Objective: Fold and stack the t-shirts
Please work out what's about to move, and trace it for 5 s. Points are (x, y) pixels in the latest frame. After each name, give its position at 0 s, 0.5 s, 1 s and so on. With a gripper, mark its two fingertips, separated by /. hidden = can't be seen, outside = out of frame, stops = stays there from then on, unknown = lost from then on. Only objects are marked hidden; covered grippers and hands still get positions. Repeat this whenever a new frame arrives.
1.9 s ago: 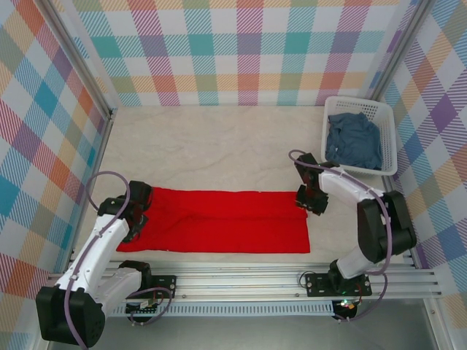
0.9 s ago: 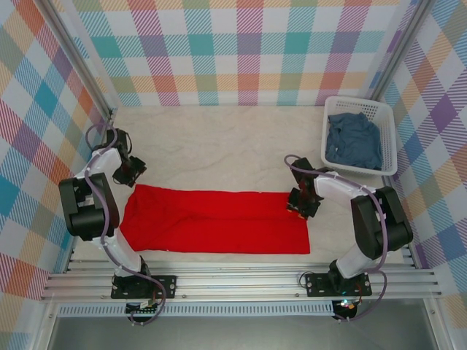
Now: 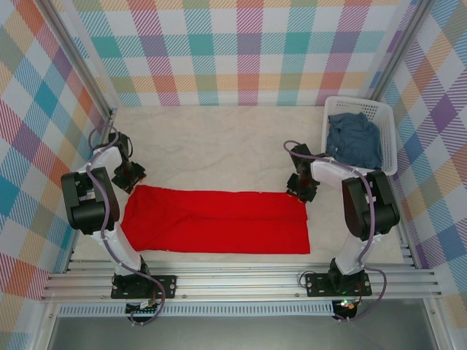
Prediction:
red t-shirt with teddy bear print: (215, 220) (215, 220) (212, 217) (212, 216) (212, 215) (216, 209) (220, 201) stops
robot's left gripper: (132, 190)/(139, 182) (136, 189)/(136, 189) (125, 184)/(126, 184) (118, 184)/(127, 175) (136, 213)/(143, 205) (145, 200)/(152, 192) (148, 194)/(153, 190) (147, 197)/(152, 193) (149, 195)/(150, 195) (146, 190)/(146, 190) (144, 184)/(144, 184)
robot's right gripper: (292, 196)/(298, 199) (292, 194)/(298, 198) (292, 193)/(297, 196) (285, 185)/(294, 189) (260, 193)/(268, 196) (267, 177)/(274, 182) (269, 172)/(276, 175) stops

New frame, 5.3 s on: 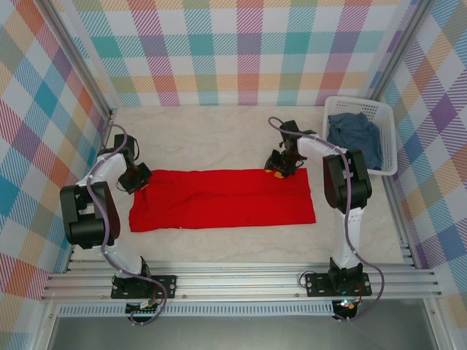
robot's left gripper: (144, 186)/(144, 186) (144, 184)/(155, 179) (175, 181)/(183, 178) (178, 183)/(182, 182) (173, 183)/(181, 181) (179, 183)/(179, 183) (183, 194)/(183, 194) (185, 211)/(187, 211) (183, 214)/(192, 209) (187, 210)/(193, 207) (198, 209)/(198, 209)

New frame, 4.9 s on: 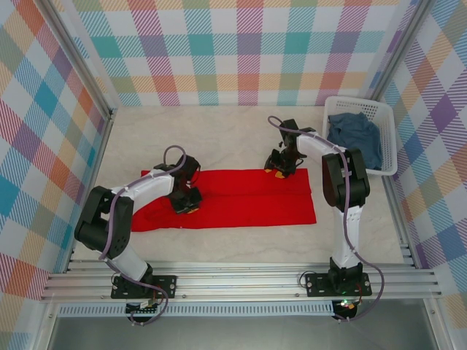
red t-shirt with teddy bear print: (221, 199) (221, 199) (223, 200) (227, 198) (232, 193) (236, 182) stops
robot's left gripper: (194, 210)/(195, 209) (199, 210)/(201, 209) (179, 196)/(186, 191) (170, 213)/(174, 209) (183, 164)/(187, 160) (222, 132)/(225, 127) (201, 132)/(206, 127) (193, 197)/(201, 192) (198, 251)/(207, 245) (202, 252)/(208, 249) (207, 248)/(207, 247)
robot's right gripper: (269, 172)/(277, 176) (268, 172)/(277, 176) (273, 176)/(281, 180) (277, 181)/(285, 184) (281, 201)/(289, 206) (246, 214)/(253, 220) (249, 208)/(258, 216) (267, 219)/(278, 223) (265, 246)/(274, 250) (265, 248)/(272, 251) (262, 247)/(262, 247)

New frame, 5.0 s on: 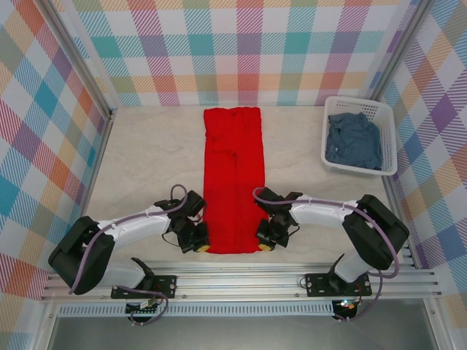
red t-shirt with teddy bear print: (234, 182) (233, 185) (232, 187) (232, 186) (232, 177) (232, 166) (232, 159) stops
robot's left gripper: (207, 248)/(207, 248) (199, 255)/(199, 255) (195, 260)/(203, 256) (206, 251)/(206, 251) (204, 231)/(204, 231) (201, 185)/(201, 185) (204, 163)/(204, 163) (200, 161)/(203, 158) (197, 171)/(199, 169) (208, 166)/(208, 166) (194, 168)/(201, 162)
robot's right gripper: (263, 248)/(263, 248) (266, 251)/(266, 251) (266, 252)/(266, 252) (265, 253)/(265, 253) (260, 233)/(260, 233) (256, 181)/(256, 181) (259, 164)/(259, 164) (257, 159)/(258, 159) (261, 157)/(265, 160) (250, 168)/(251, 168) (258, 165)/(265, 171)

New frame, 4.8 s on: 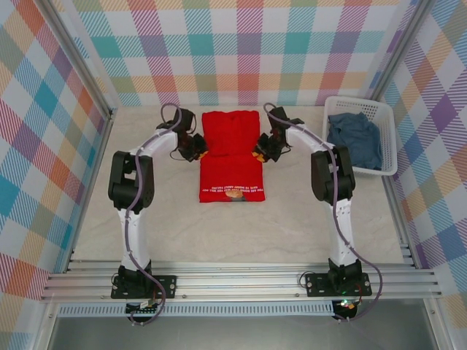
red t-shirt with teddy bear print: (232, 157) (232, 157) (232, 157) (231, 157) (231, 157) (231, 157) (231, 157) (231, 164) (233, 181) (239, 197) (242, 191)
robot's left gripper: (203, 154)/(205, 153) (192, 206)/(201, 195) (196, 209)/(203, 200) (205, 200)/(211, 191) (202, 197)/(208, 191) (195, 204)/(199, 200) (197, 204)/(205, 195) (207, 195)/(207, 195) (207, 220)/(207, 220) (211, 228)/(211, 228) (212, 187)/(213, 187)
robot's right gripper: (254, 156)/(257, 158) (257, 184)/(268, 193) (257, 194)/(263, 200) (255, 195)/(256, 196) (255, 195)/(255, 195) (255, 195)/(255, 195) (255, 196)/(255, 196) (256, 197)/(256, 197) (258, 217)/(258, 217) (267, 236)/(267, 236) (271, 191)/(271, 191)

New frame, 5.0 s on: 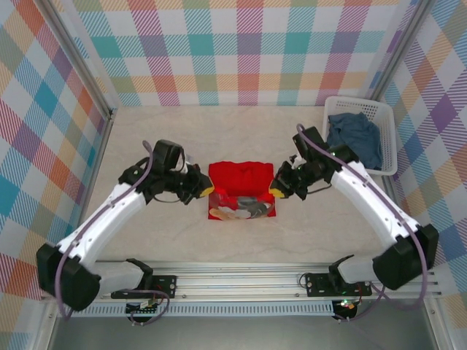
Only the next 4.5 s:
red t-shirt with teddy bear print: (242, 191) (241, 182) (241, 183) (241, 183) (244, 182) (188, 151) (146, 137) stops
robot's left gripper: (212, 188)/(213, 188) (216, 156)/(218, 154) (205, 163)/(210, 157) (206, 187)/(213, 182) (220, 175)/(220, 175) (158, 142)/(158, 142) (127, 131)/(127, 131) (115, 123)/(128, 119) (107, 115)/(130, 97) (126, 200)/(153, 192)
robot's right gripper: (271, 192)/(271, 192) (265, 157)/(267, 159) (269, 155)/(277, 162) (265, 182)/(275, 188) (267, 182)/(274, 187) (274, 187)/(281, 193) (279, 193)/(285, 198) (278, 192)/(288, 200) (299, 156)/(323, 168) (324, 191)/(353, 194)

